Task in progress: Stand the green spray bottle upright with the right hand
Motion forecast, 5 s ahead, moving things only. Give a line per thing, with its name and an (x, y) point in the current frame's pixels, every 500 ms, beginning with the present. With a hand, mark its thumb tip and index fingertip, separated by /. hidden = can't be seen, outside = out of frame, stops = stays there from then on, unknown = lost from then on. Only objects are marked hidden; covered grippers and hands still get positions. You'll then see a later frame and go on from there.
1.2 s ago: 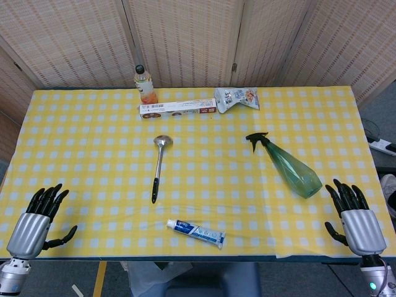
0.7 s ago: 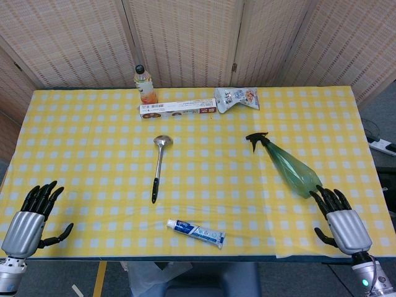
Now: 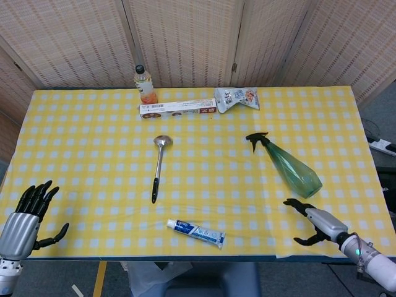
green spray bottle: (290, 168) (294, 162) (297, 155) (296, 157) (296, 157) (296, 157) (296, 158) (297, 159) (296, 156) (292, 147) (283, 138)
left hand: (68, 223)/(59, 187) (64, 222)/(54, 186) (65, 221)/(54, 185) (63, 221)/(53, 185) (53, 216)/(41, 181) (49, 214)/(37, 179) (49, 214)/(38, 179) (49, 213)/(37, 179) (49, 215)/(37, 180) (52, 217)/(40, 181) (54, 218)/(43, 182)
right hand: (295, 239)/(283, 202) (305, 218)/(297, 185) (315, 197)/(312, 163) (327, 185)/(325, 148) (309, 161)/(308, 128) (282, 159)/(277, 134) (278, 159)/(276, 140) (276, 161)/(274, 149) (277, 159)/(275, 145) (277, 148)/(277, 131) (277, 138)/(280, 121)

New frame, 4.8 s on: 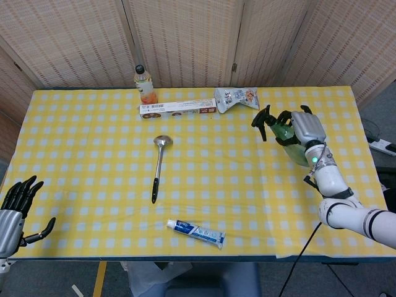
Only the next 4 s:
green spray bottle: (288, 138) (277, 138) (269, 142) (269, 145) (270, 146) (266, 149) (262, 147) stops
right hand: (277, 139)/(278, 121) (277, 136)/(283, 121) (272, 139)/(280, 125) (271, 142)/(280, 125) (273, 144)/(283, 122) (269, 144)/(280, 120) (276, 147)/(288, 122) (299, 165)/(312, 135) (338, 205)/(344, 171)

